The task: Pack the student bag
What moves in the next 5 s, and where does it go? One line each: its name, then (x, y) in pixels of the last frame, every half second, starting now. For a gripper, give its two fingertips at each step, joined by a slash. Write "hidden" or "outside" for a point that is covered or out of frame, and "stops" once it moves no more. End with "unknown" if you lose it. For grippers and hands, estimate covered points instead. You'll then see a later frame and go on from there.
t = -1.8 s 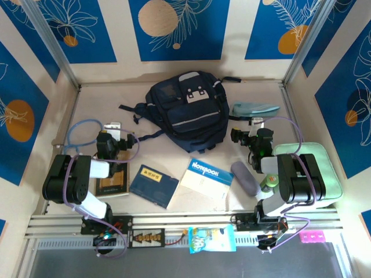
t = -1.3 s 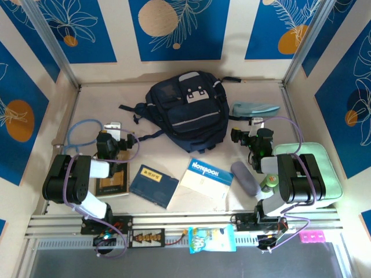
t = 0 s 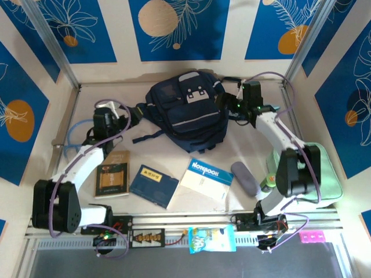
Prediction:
navy backpack: (187, 110) (187, 110) (173, 118) (173, 118) (173, 118) (172, 117) (168, 109) (165, 109) (162, 109) (159, 109) (158, 109)
left gripper: (141, 111)/(142, 115) (173, 122)/(165, 136) (156, 122)/(150, 135) (166, 131)/(154, 147) (176, 142)/(162, 157) (173, 138)/(163, 152) (147, 122)/(142, 133) (163, 125)/(158, 135) (179, 129)/(173, 137) (187, 126)/(182, 133) (193, 119)/(189, 125)
right gripper: (216, 98)/(220, 110) (210, 104)/(219, 115) (185, 125)/(199, 137) (214, 100)/(226, 112) (204, 100)/(213, 109) (206, 104)/(209, 108) (197, 100)/(198, 103) (193, 102)/(195, 104) (190, 104)/(191, 106) (186, 105)/(187, 107) (184, 105)/(185, 108)

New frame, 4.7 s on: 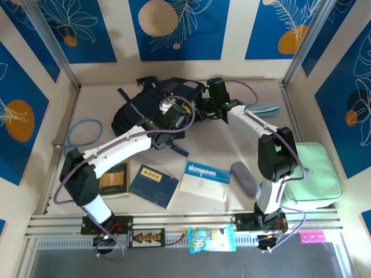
left gripper: (189, 122)/(184, 130) (195, 117)/(192, 122) (196, 117)/(194, 121) (196, 116)/(195, 119) (188, 121)/(186, 123) (177, 126)/(175, 129) (176, 129)/(172, 136) (177, 126)/(174, 131) (175, 126)/(174, 129) (159, 138)/(158, 141) (159, 140)/(155, 145)

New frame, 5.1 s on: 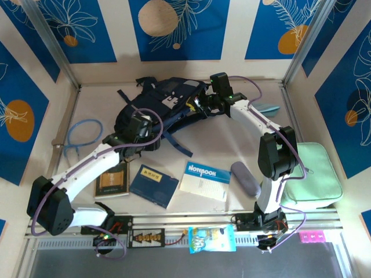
navy backpack: (161, 109) (161, 109) (161, 108) (160, 108) (160, 108) (161, 109) (165, 110) (169, 111) (173, 111) stops
left gripper: (160, 140)/(156, 145) (163, 137)/(158, 142) (165, 135)/(160, 141) (161, 141)/(156, 146) (158, 139)/(154, 143) (154, 141)/(152, 143) (152, 146)/(151, 148) (165, 143)/(164, 145) (179, 139)/(178, 142) (184, 139)/(183, 141) (175, 142)/(174, 144)
right gripper: (187, 104)/(188, 106) (186, 104)/(187, 106) (186, 104)/(187, 106) (185, 102)/(186, 104) (184, 102)/(185, 104) (186, 102)/(187, 104) (193, 104)/(195, 107) (193, 113)/(196, 119) (192, 122)/(198, 132) (192, 130)/(197, 138) (193, 132)/(195, 134)

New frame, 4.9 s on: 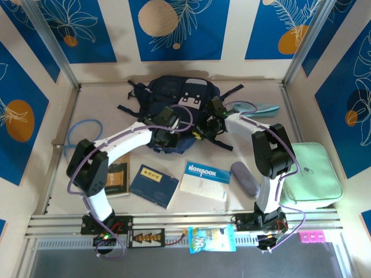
navy backpack: (175, 112) (176, 113) (182, 115) (182, 115) (182, 115) (183, 115) (183, 115) stops
left gripper: (177, 141)/(176, 144) (173, 144)/(172, 146) (195, 142)/(194, 145) (197, 142)/(196, 145) (194, 144)/(192, 147) (175, 147)/(174, 149) (160, 138)/(159, 140) (152, 127)/(151, 129) (152, 123)/(150, 125) (144, 125)/(141, 129) (132, 131)/(127, 138)
right gripper: (193, 133)/(194, 134) (198, 129)/(200, 132) (213, 120)/(220, 131) (199, 136)/(208, 148) (202, 140)/(204, 143) (204, 140)/(205, 141) (203, 138)/(205, 140) (202, 136)/(203, 138) (202, 134)/(203, 136) (186, 142)/(188, 144) (161, 156)/(163, 157)

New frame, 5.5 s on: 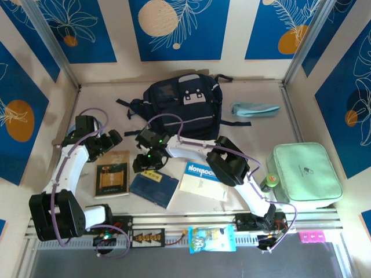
dark blue book with yellow label: (154, 186) (162, 179) (165, 176) (165, 176) (165, 176) (165, 170) (162, 158) (160, 145) (162, 126) (171, 105) (177, 100)
left gripper: (119, 137)/(114, 147) (134, 144)/(121, 159) (149, 160)/(135, 173) (157, 172)/(146, 179) (158, 174)/(150, 179) (158, 169)/(151, 172) (156, 156)/(152, 159) (154, 143)/(152, 146) (157, 125)/(156, 127) (165, 106)/(164, 109) (171, 101)/(169, 107)
right gripper: (136, 169)/(139, 171) (154, 159)/(157, 161) (168, 164)/(171, 166) (174, 169)/(177, 170) (175, 169)/(178, 170) (176, 164)/(181, 166) (180, 151)/(187, 157) (183, 138)/(193, 148) (184, 127)/(194, 140) (185, 113)/(190, 129) (187, 106)/(188, 114)

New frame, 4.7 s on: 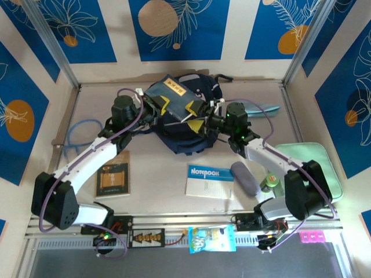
dark blue book with yellow label: (175, 99) (178, 100) (204, 103) (229, 107) (236, 109) (237, 110) (233, 115) (226, 123) (202, 118) hidden hidden
left gripper: (168, 101)/(167, 104) (172, 101)/(170, 110) (181, 115)/(178, 121) (190, 129)/(185, 131) (190, 132)/(186, 134) (187, 129)/(185, 131) (186, 119)/(185, 121) (186, 107)/(184, 108) (185, 103)/(183, 105) (182, 103)/(180, 105) (181, 103)/(179, 105)
right gripper: (187, 107)/(188, 123) (187, 105)/(188, 108) (209, 109)/(210, 111) (231, 112)/(233, 115) (238, 115)/(239, 117) (238, 115)/(239, 117) (235, 120)/(236, 122) (229, 129)/(231, 131) (206, 122)/(207, 125) (191, 114)/(192, 117) (183, 109)/(184, 112)

